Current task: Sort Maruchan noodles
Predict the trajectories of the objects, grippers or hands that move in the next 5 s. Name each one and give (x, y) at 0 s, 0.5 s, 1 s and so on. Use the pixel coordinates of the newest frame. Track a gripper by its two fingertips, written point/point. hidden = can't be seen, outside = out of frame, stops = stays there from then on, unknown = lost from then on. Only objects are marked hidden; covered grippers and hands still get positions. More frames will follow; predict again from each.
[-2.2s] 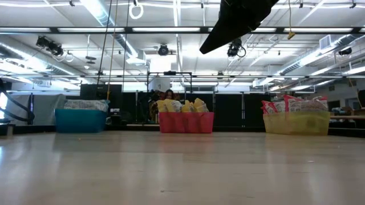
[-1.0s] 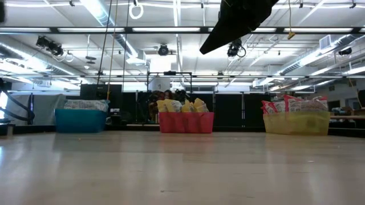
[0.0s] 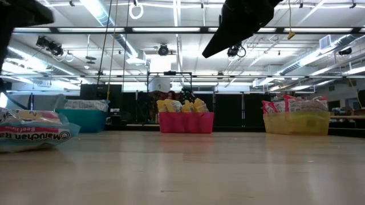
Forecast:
light blue Maruchan ramen packet: (32, 130) (32, 130) (32, 130) (32, 130) (32, 130) (36, 122) (54, 85) (73, 48) (85, 24) (72, 54) (72, 81)
robot's left gripper: outside outside outside outside outside (6, 110)/outside (0, 128)/outside (18, 68)/(17, 68) (92, 5)/(91, 5) (79, 45)/(79, 45) (75, 73)/(75, 73)
robot's right gripper: (204, 57)/(204, 57) (195, 63)/(198, 61) (223, 10)/(222, 12) outside outside outside outside outside outside/(280, 0) (301, 19)/(280, 31) (252, 7)/(245, 23)

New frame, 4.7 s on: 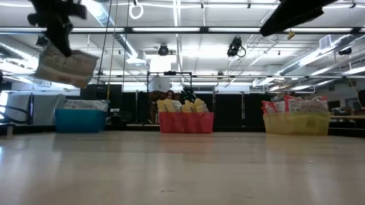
light blue Maruchan ramen packet: (67, 65) (78, 84) (93, 91) (95, 97) (97, 102) (92, 107) (86, 111) (84, 113) stops
blue plastic bin: (81, 121) (83, 121) (87, 121) (89, 121) (92, 121) (90, 121) (86, 121) (85, 121) stops
robot's left gripper: (71, 56)/(71, 56) (83, 78)/(83, 78) (94, 80)/(94, 80) (93, 81)/(93, 81) (93, 95)/(93, 95) (87, 101)/(87, 101) (83, 109)/(82, 109) (82, 108)/(82, 110) (79, 89)/(80, 92) (86, 93)/(89, 94) (82, 107)/(85, 110)
robot's right gripper: (275, 26)/(262, 36) (251, 2)/(244, 21) (249, 5)/(243, 23) (255, 3)/(247, 22) (257, 2)/(247, 22) (256, 8)/(246, 25) (255, 9)/(245, 26) (245, 19)/(237, 33) (235, 29)/(229, 40) (247, 19)/(239, 34) (265, 7)/(252, 26)

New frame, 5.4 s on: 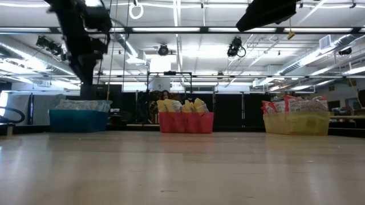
robot's left gripper: (86, 85)/(91, 87) (94, 52)/(96, 46) (85, 25)/(79, 12) (77, 14)/outside (105, 41)/(96, 32) (113, 50)/(111, 47) (104, 42)/(104, 41) (100, 51)/(100, 50) (92, 45)/(91, 45) (92, 49)/(91, 49) (92, 49)/(92, 48)
robot's right gripper: (249, 17)/(239, 30) (220, 23)/(217, 34) (221, 13)/(216, 23) (182, 43)/(182, 44) (183, 33)/(183, 33) (232, 52)/(232, 52) (268, 46)/(268, 46) (283, 51)/(282, 51) (288, 48)/(287, 49) (287, 58)/(285, 59) (287, 59)/(285, 60)

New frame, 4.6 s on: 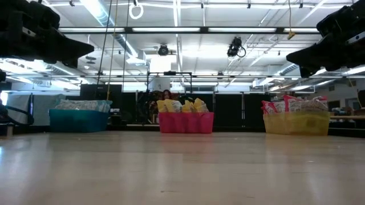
robot's left gripper: (92, 49)/(92, 49) (92, 49)/(92, 48) (84, 40)/(83, 40) (79, 36)/(77, 35) stops

